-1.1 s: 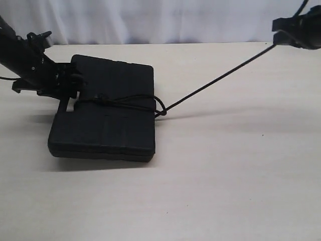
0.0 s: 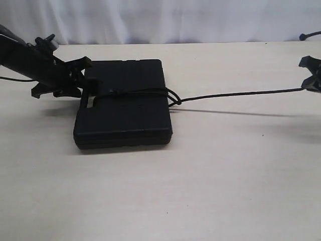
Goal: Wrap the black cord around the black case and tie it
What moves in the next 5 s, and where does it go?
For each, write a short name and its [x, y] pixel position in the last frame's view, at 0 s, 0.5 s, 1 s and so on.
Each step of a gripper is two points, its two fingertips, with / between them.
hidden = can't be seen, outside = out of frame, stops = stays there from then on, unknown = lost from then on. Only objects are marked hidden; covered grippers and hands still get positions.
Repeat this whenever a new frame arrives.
left gripper: [90, 62]/[81, 94] [83, 48]/[84, 72] [95, 83]/[69, 106] [68, 85]/[68, 117] outside outside outside outside outside outside outside
right gripper: [300, 64]/[302, 86] [311, 60]/[304, 76] [247, 71]/[264, 79] [266, 95]/[269, 102] outside outside outside outside outside outside outside

